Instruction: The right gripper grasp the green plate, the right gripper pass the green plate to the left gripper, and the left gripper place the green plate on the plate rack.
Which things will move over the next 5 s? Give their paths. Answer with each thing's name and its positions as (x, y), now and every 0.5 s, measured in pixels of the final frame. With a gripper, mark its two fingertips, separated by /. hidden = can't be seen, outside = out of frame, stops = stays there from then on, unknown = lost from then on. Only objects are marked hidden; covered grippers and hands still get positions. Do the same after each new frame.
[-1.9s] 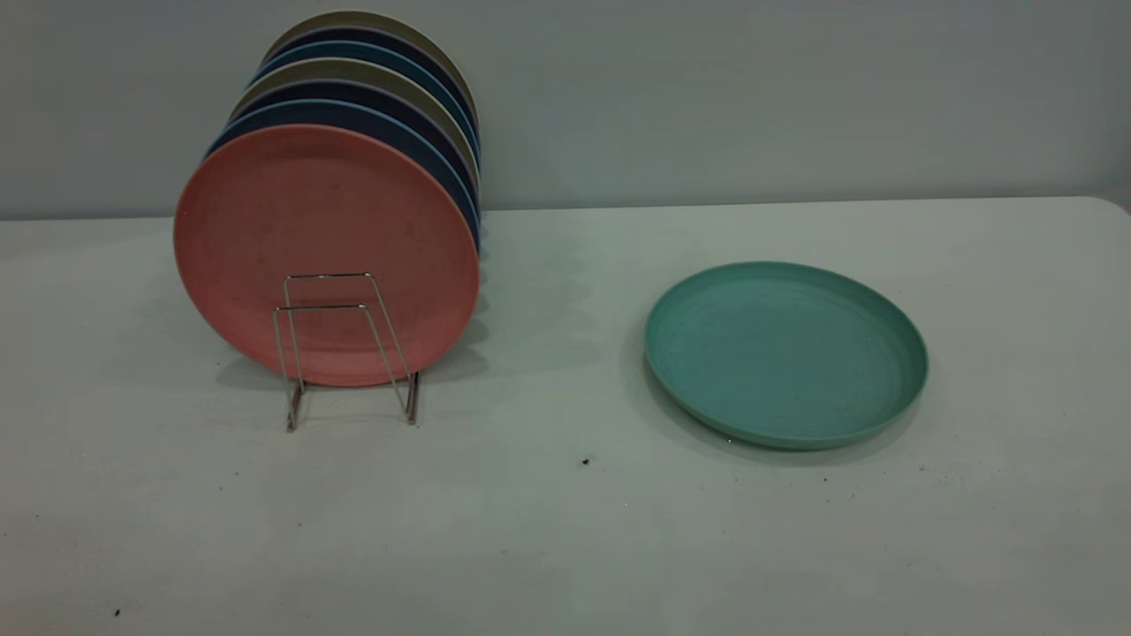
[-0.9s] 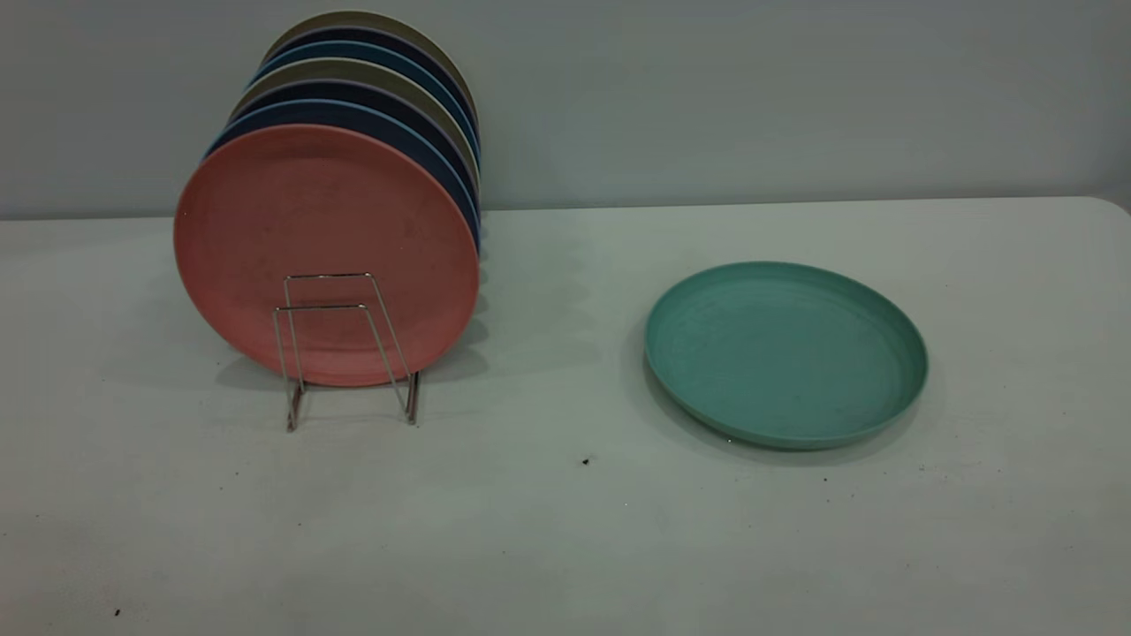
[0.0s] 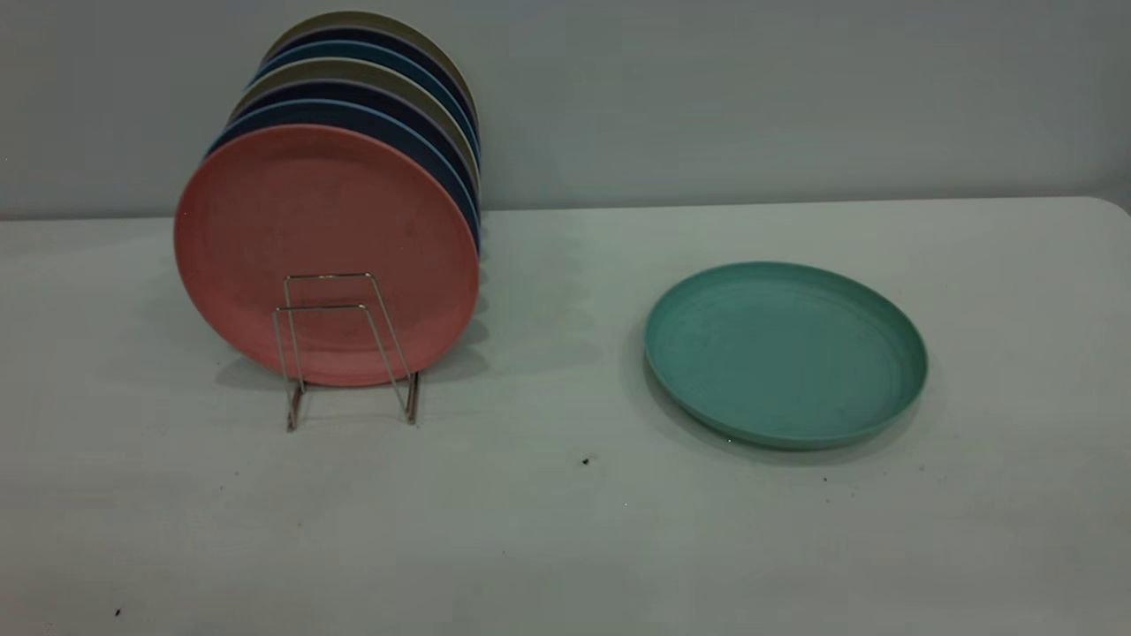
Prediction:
green plate: (786, 353) (786, 353) (786, 353) (786, 353) (786, 353) (784, 353) (775, 359) (778, 360) (736, 344) (598, 349) (457, 338)
robot's left gripper: outside outside outside outside outside outside outside outside (138, 244)/(194, 213) (219, 349)/(270, 315) (232, 353)/(282, 315)
robot's right gripper: outside outside (896, 188)/(948, 209) (965, 251)/(1008, 276) (944, 327)/(984, 353) (913, 357)/(950, 385) (864, 376)/(884, 389) (924, 361)/(926, 361) (853, 296)/(855, 297) (735, 298)/(737, 298) (614, 303)/(616, 303)

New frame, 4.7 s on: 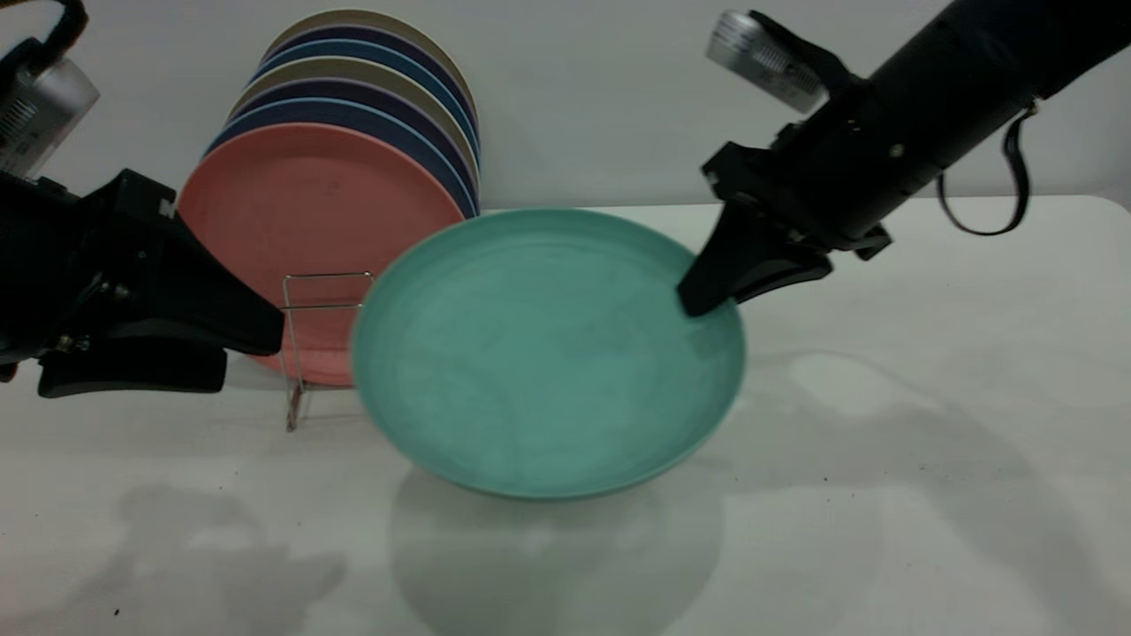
green plate: (548, 353) (406, 330) (350, 349) (323, 347) (263, 243) (229, 158) (236, 131) (260, 181) (273, 249) (316, 284) (313, 284)
robot's left gripper: (226, 370)/(277, 335) (234, 346)/(283, 308) (253, 326)/(262, 320) (232, 290)/(240, 290) (171, 134)/(172, 144) (207, 28)/(207, 41) (196, 8)/(197, 22) (225, 80)/(227, 92) (244, 164)/(246, 175) (249, 143)/(256, 181) outside/(216, 17)
robot's right gripper: (691, 300)/(692, 301) (568, 283)/(570, 284) (542, 249)/(573, 265) (758, 304)/(819, 320) (877, 369)/(932, 368) (877, 367)/(932, 367) (875, 358)/(931, 355) stops

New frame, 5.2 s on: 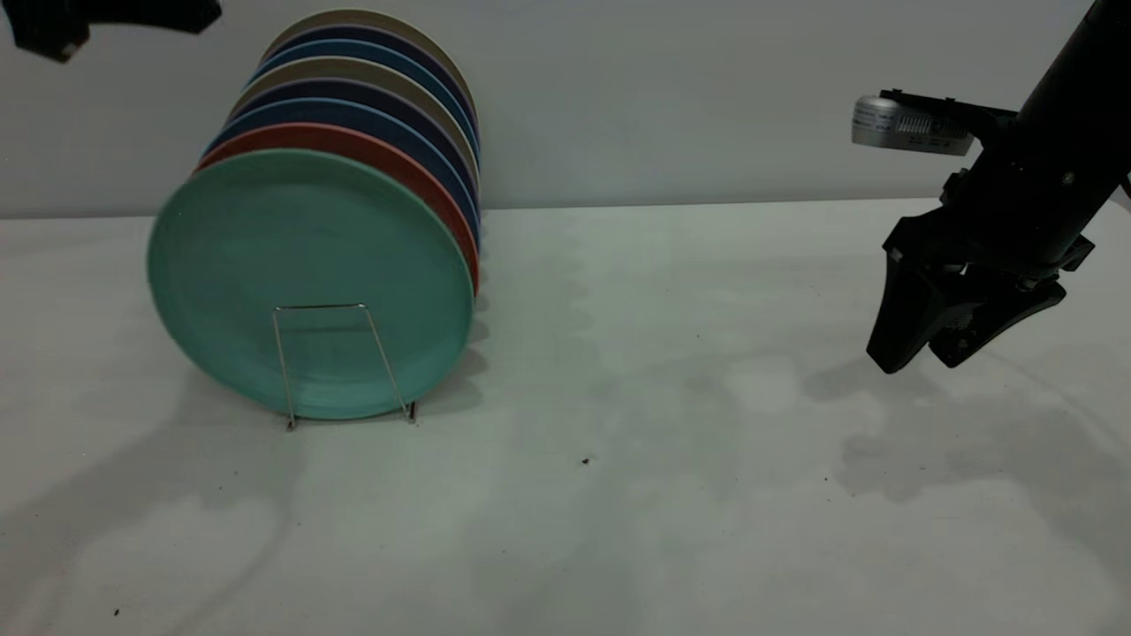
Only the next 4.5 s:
robot's left gripper: outside/(212, 13) outside outside outside outside outside outside outside outside outside
robot's right gripper: (882, 359)/(938, 354) (945, 339)/(1002, 323) (1061, 181)/outside outside outside outside outside outside outside outside

